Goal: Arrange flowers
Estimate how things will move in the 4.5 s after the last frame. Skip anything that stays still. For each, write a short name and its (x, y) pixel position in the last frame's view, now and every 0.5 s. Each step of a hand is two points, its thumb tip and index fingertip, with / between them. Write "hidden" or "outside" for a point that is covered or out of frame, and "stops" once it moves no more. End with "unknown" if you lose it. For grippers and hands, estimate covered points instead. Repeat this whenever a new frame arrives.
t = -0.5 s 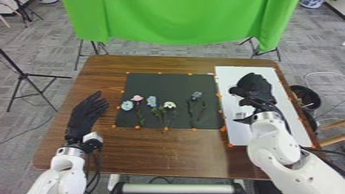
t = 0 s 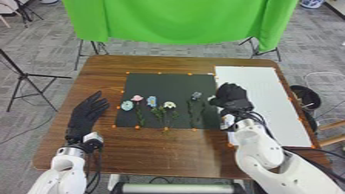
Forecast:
large white flower: (217, 100) (213, 105) (210, 110) stops
left robot hand: (106, 108)/(100, 92) (106, 108)/(100, 92) (106, 108)/(100, 92) (106, 108)/(100, 92) (107, 109)/(101, 94) (108, 109)/(102, 95) (106, 106)/(102, 91) (104, 102)/(103, 85) (102, 100)/(102, 84) (100, 98)/(101, 84)
right robot hand: (210, 102)/(217, 94) (206, 107)/(213, 98) (202, 112)/(209, 103) (205, 103)/(211, 91) (233, 73)/(230, 53) (290, 56)/(263, 34) (308, 59)/(265, 44) (292, 67)/(247, 58) (290, 71)/(241, 70) (289, 76)/(235, 83)

